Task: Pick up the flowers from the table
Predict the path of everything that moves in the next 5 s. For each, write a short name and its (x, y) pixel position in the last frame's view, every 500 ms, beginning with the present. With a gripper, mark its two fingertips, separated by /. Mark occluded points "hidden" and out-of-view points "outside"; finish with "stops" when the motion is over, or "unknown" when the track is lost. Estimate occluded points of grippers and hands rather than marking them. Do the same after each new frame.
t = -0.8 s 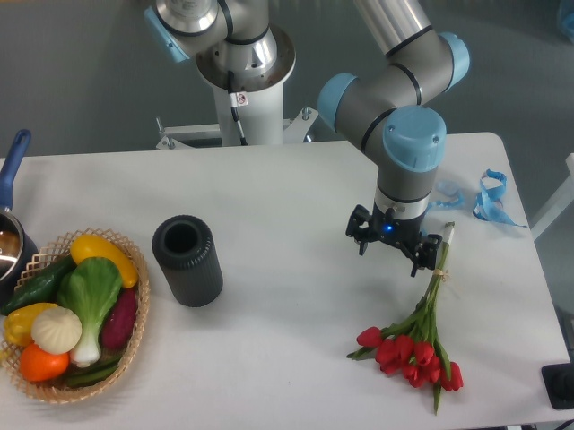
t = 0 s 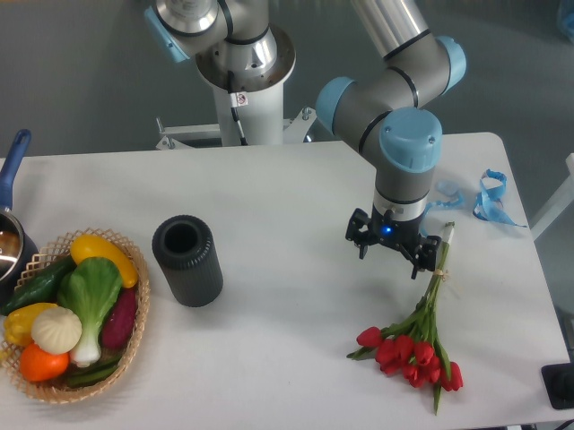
bouquet of red tulips: (419, 339) (419, 339) (419, 339) (424, 341) (430, 340) (438, 330) (442, 322) (443, 322) (445, 321) (448, 321) (450, 321)
gripper: (413, 272)/(365, 254) (410, 279)/(364, 261) (459, 297)/(410, 282) (461, 312)/(413, 296) (438, 308)/(438, 308) (447, 289)/(447, 289) (449, 283)/(449, 283) (451, 283)/(451, 283) (451, 283)/(451, 283) (451, 283)/(451, 283) (461, 278)/(461, 278)

